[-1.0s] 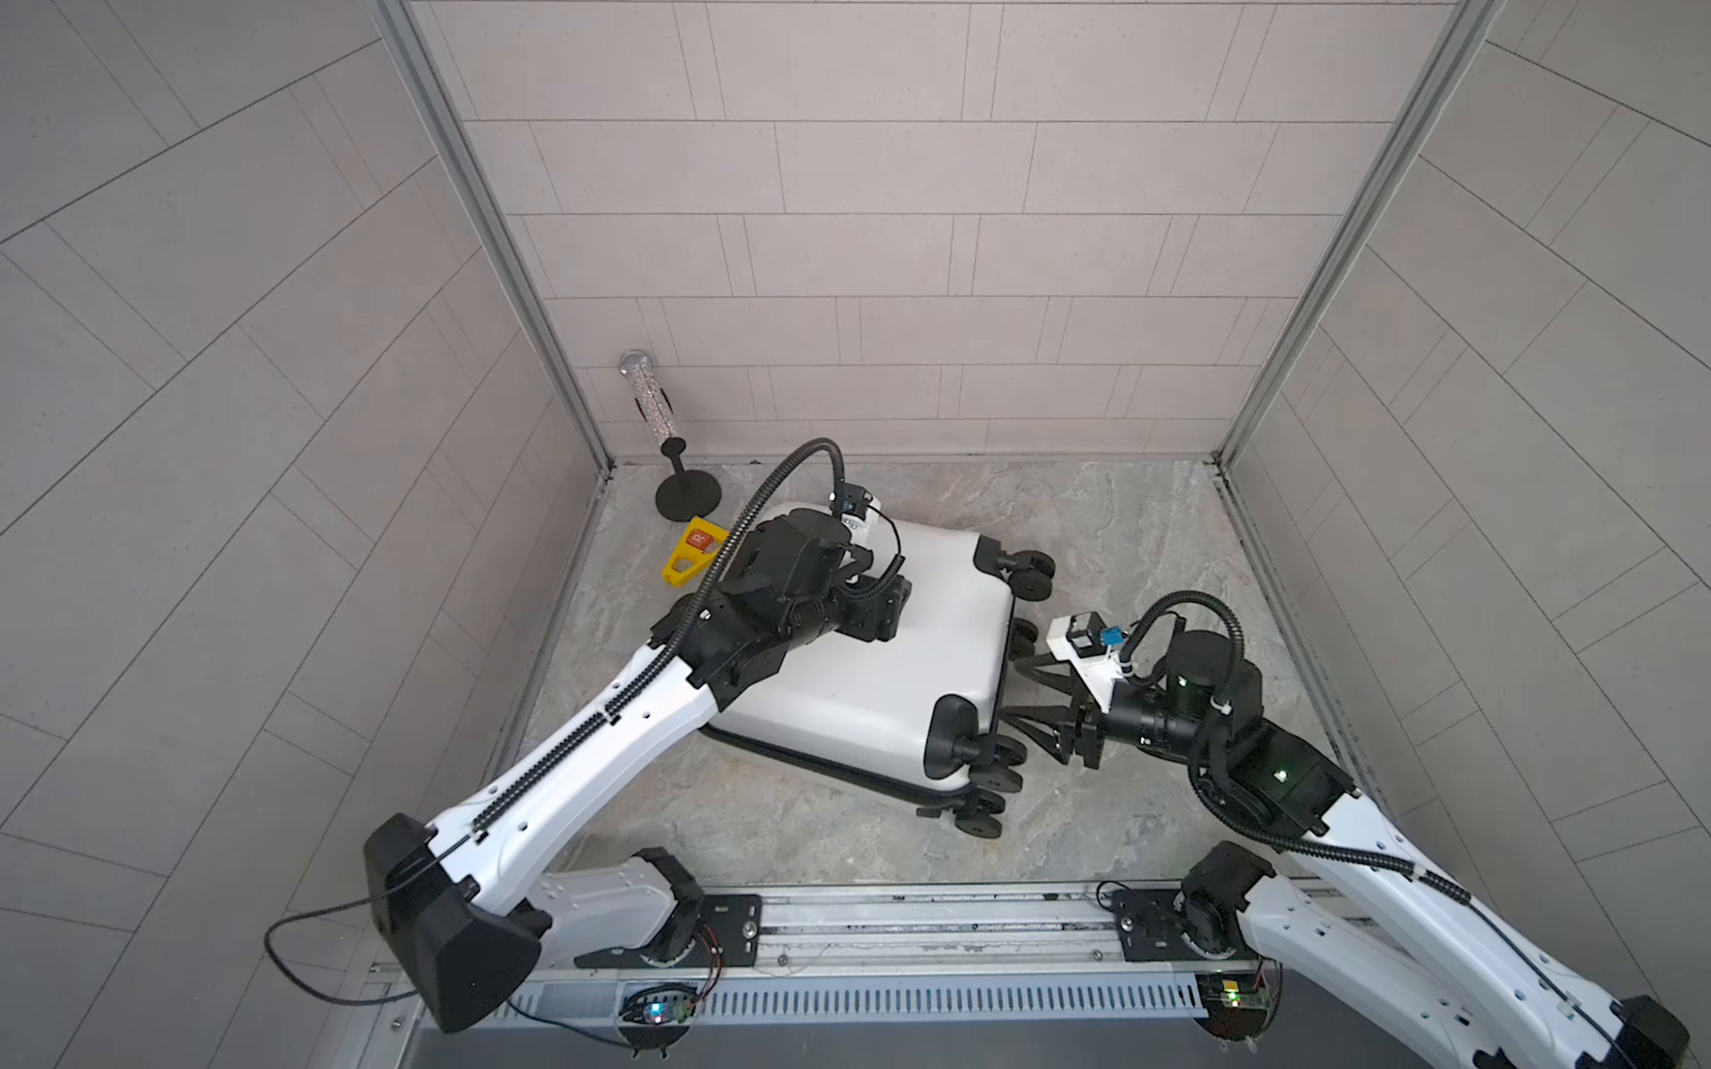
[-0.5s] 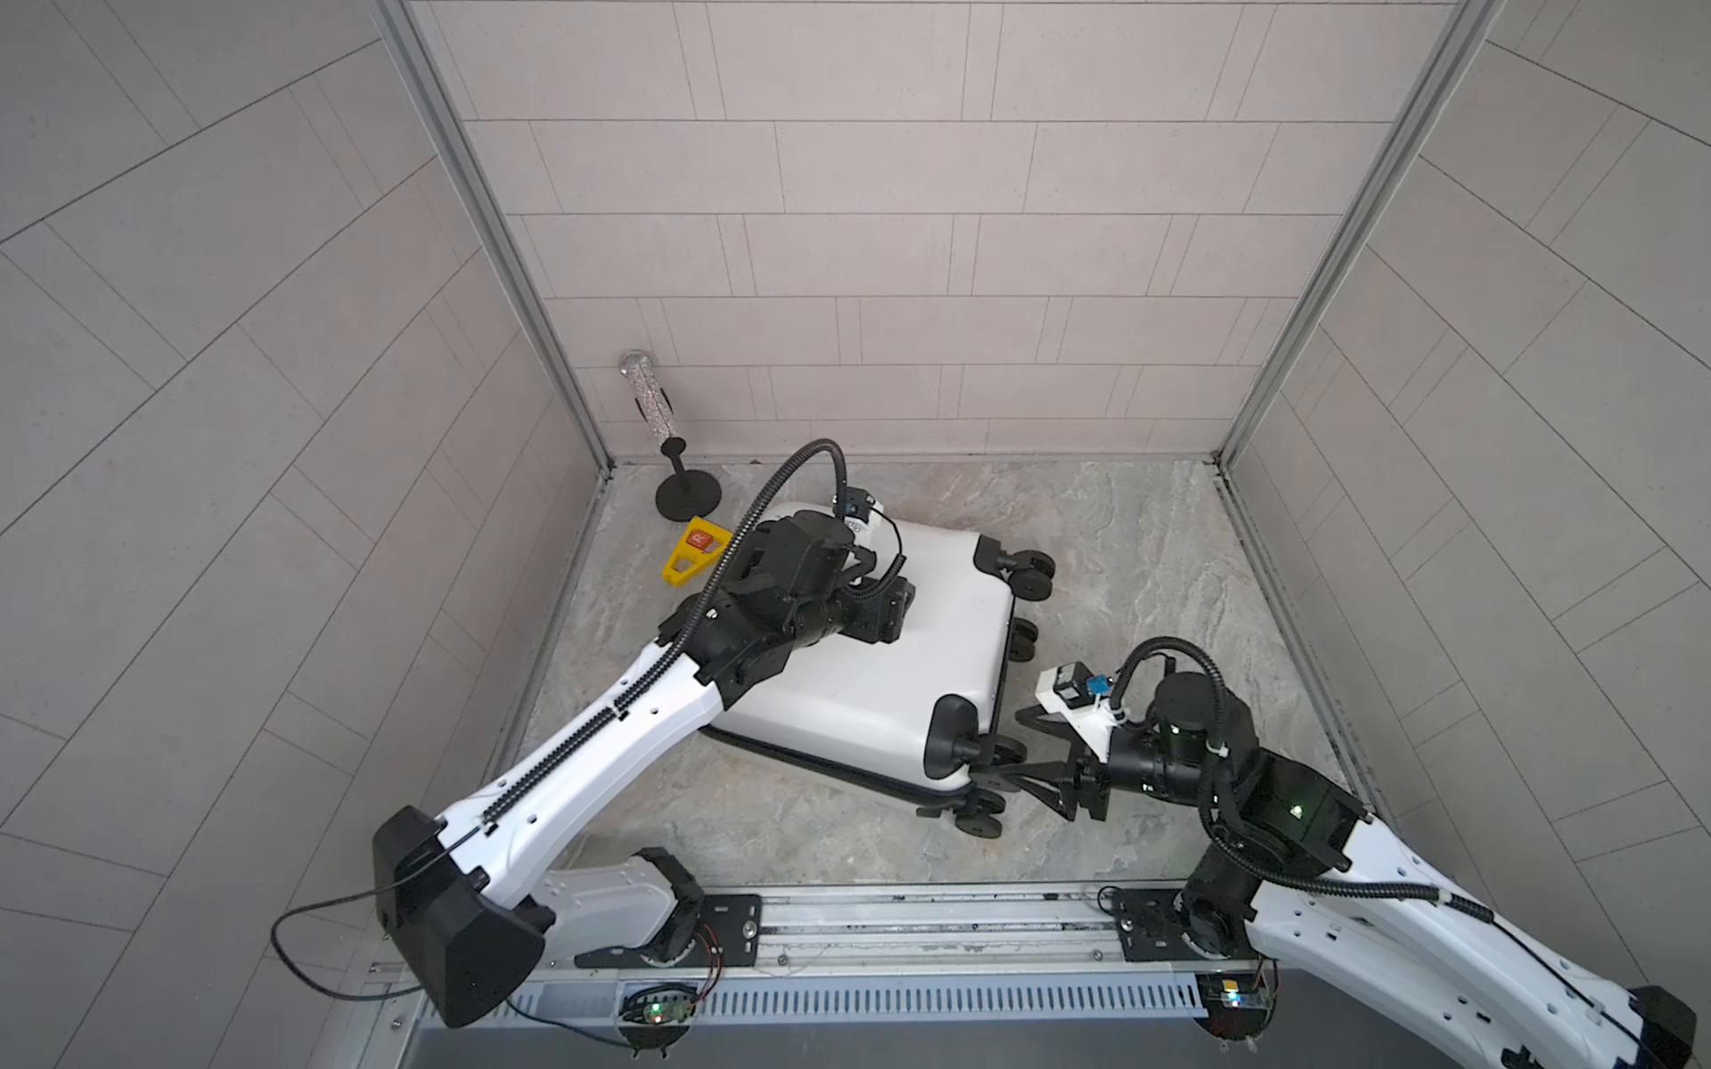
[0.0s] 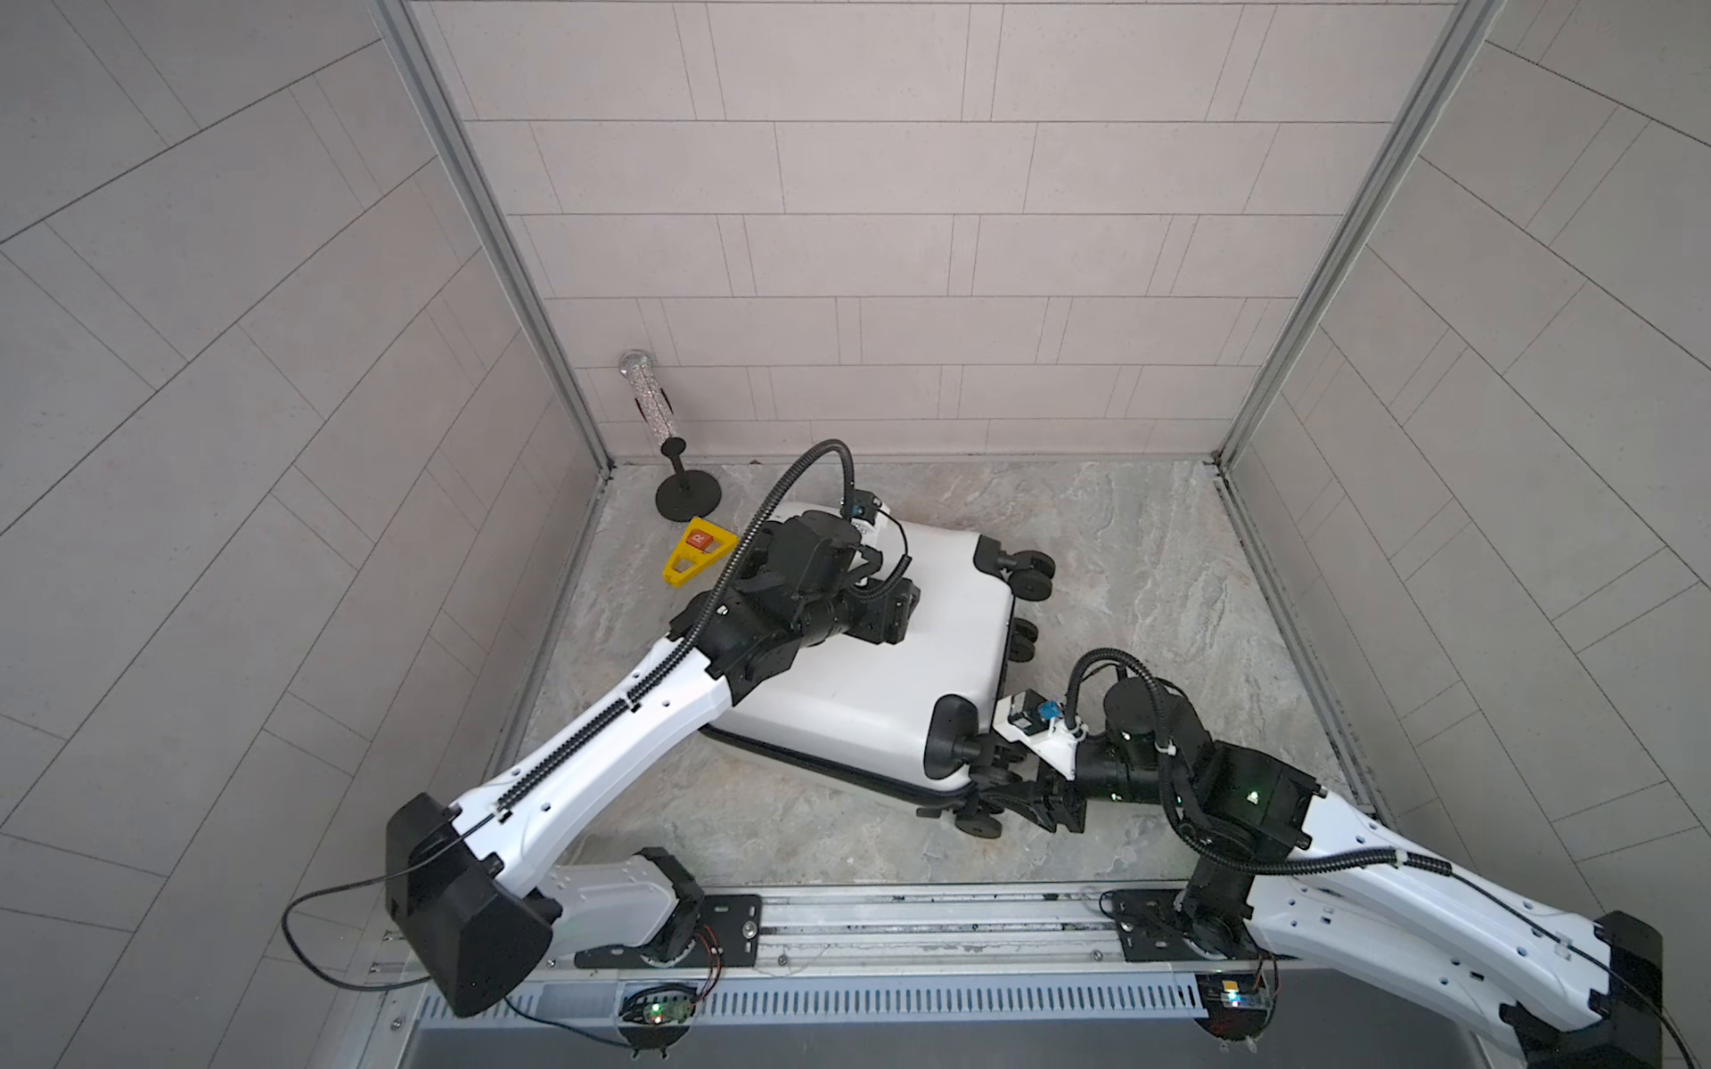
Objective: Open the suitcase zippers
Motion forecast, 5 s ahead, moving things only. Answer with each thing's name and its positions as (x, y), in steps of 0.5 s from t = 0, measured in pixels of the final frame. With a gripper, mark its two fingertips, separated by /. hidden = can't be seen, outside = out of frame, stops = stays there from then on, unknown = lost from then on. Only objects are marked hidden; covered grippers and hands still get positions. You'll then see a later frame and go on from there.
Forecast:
white hard-shell suitcase with black lining: (861, 657) (861, 655) (910, 624) (930, 598) (934, 586) (942, 580) (955, 585) (970, 599) (957, 611) (946, 624) (941, 634)
left gripper: (917, 588)/(901, 639) (912, 583)/(896, 636) (887, 585)/(863, 636) (885, 657)/(861, 700) (918, 765)/(888, 794) (937, 808)/(903, 832) (940, 821)/(909, 846) (944, 839)/(917, 866) (990, 853)/(971, 884) (1046, 858)/(1036, 892) (1099, 838)/(1088, 870)
right gripper: (987, 746)/(973, 783) (981, 740)/(976, 770) (1012, 622)/(999, 651) (1054, 534)/(1038, 566) (1080, 500)/(1063, 532) (1102, 478)/(1086, 510) (1153, 468)/(1138, 498) (1216, 468)/(1203, 494) (1178, 460)/(1169, 486) (1135, 453)/(1129, 482) (1090, 447)/(1085, 476)

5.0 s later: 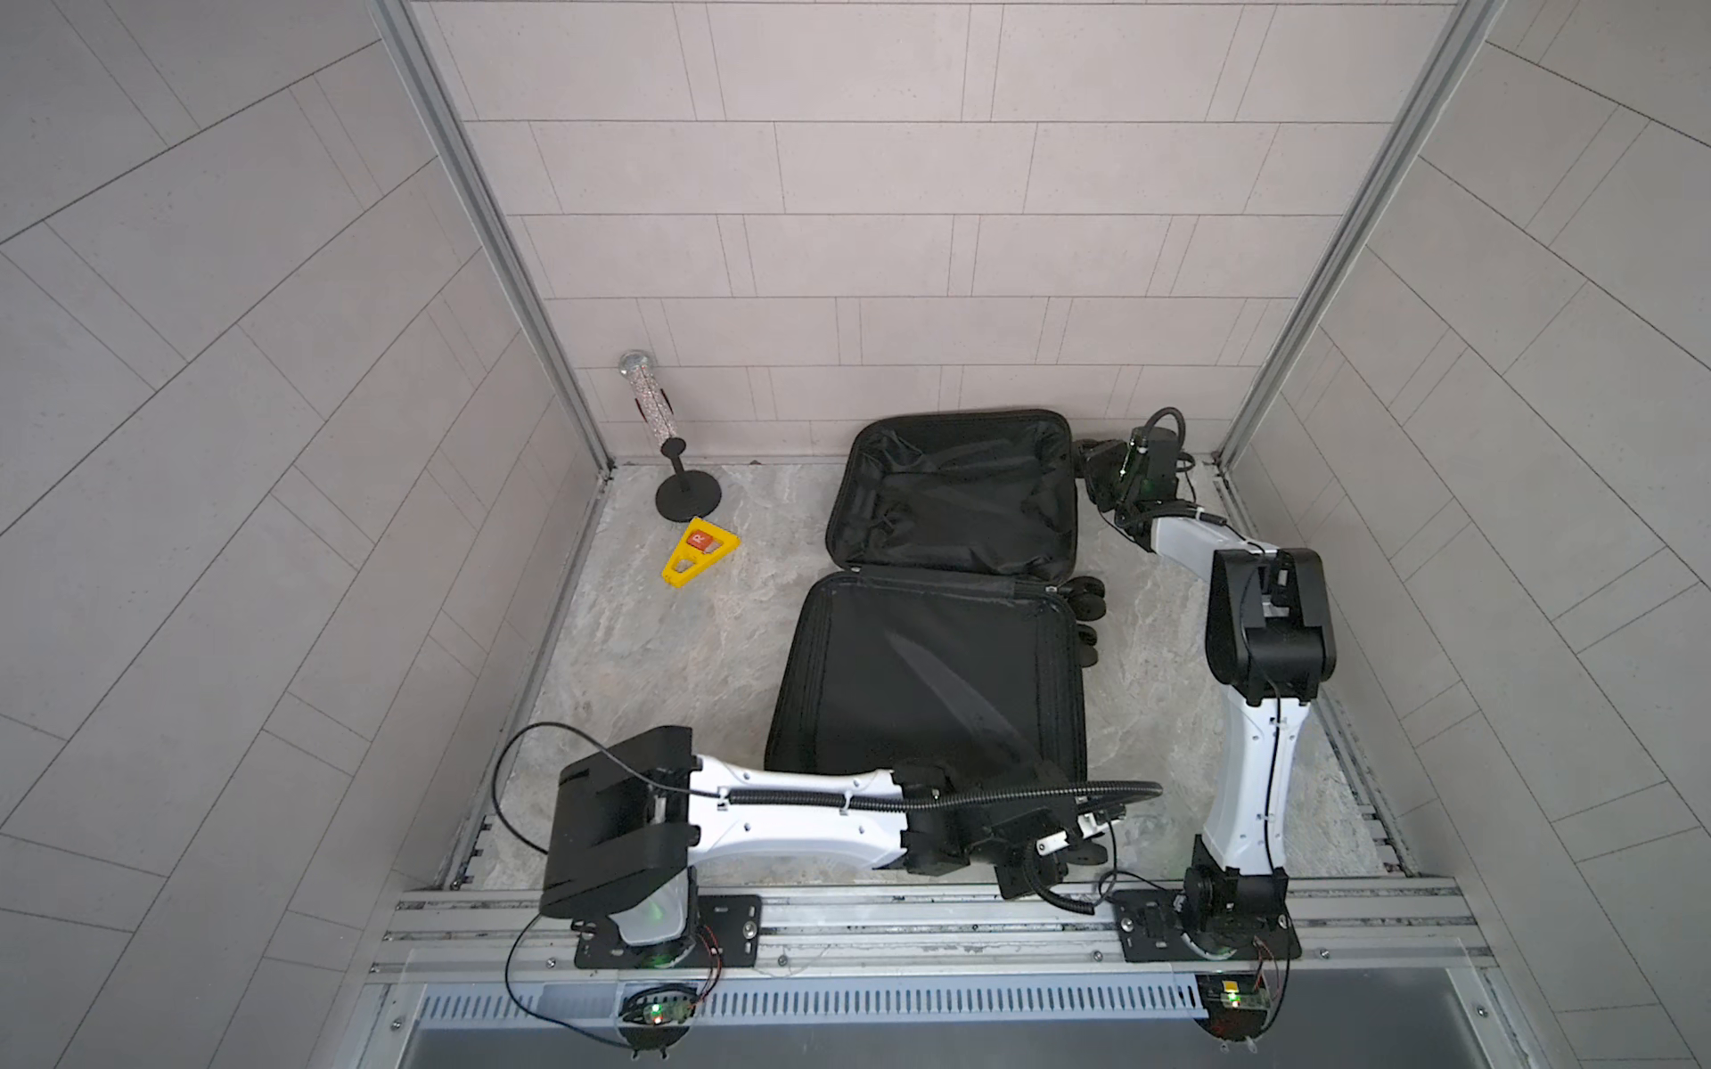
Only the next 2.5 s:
left gripper: (1099, 839)/(1088, 871) (1108, 826)/(1088, 860) (891, 603)/(908, 629) (674, 623)/(765, 615) (632, 632)/(735, 615) (631, 628)/(732, 607)
right gripper: (1091, 446)/(1085, 476) (1077, 453)/(1074, 487) (1141, 469)/(1158, 455) (1141, 604)/(1158, 573) (1115, 645)/(1124, 609) (1104, 639)/(1109, 599)

